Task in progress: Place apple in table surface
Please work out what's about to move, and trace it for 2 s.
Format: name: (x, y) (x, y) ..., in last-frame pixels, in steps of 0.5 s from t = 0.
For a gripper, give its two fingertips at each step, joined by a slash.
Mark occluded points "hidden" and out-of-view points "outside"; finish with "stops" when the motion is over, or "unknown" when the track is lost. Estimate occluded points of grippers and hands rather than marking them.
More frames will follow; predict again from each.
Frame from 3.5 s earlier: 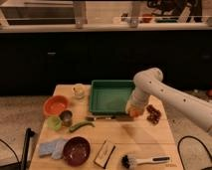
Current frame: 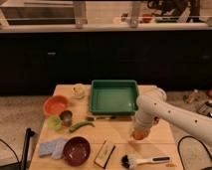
red apple: (140, 133) (140, 135) (137, 136) (138, 138) (138, 138)
robot's right gripper: (141, 136)/(139, 136) (144, 137)/(136, 138) (148, 135)/(128, 136) (149, 136)/(127, 137) (148, 134)/(126, 135)

